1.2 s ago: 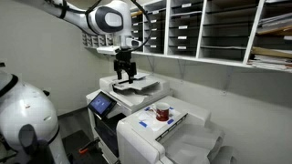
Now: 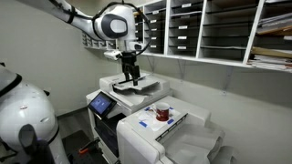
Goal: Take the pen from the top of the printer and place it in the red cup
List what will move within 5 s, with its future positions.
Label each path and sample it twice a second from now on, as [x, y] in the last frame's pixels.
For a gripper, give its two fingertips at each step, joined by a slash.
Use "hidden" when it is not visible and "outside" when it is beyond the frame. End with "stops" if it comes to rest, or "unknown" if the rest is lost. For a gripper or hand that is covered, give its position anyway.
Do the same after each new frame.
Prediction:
orange and black pen: [154, 110] [154, 110] [154, 110] [154, 110] [154, 110] [154, 110] [154, 107] [153, 99] [152, 95] [153, 96] [154, 99]
gripper: [136, 85]/[128, 81] [143, 100]/[140, 94] [146, 107]/[148, 101] [148, 109]/[150, 104] [150, 111]/[151, 106] [151, 109]/[152, 107] [149, 108]/[150, 107] [150, 99]/[150, 98] [145, 94]/[146, 93] [145, 93]/[146, 92] [148, 96]/[150, 95]

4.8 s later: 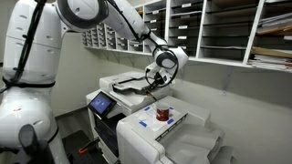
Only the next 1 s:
orange and black pen: [153, 97] [156, 102] [160, 108]
gripper: [147, 94]/[148, 92] [151, 100]/[152, 99] [159, 100]/[162, 96]

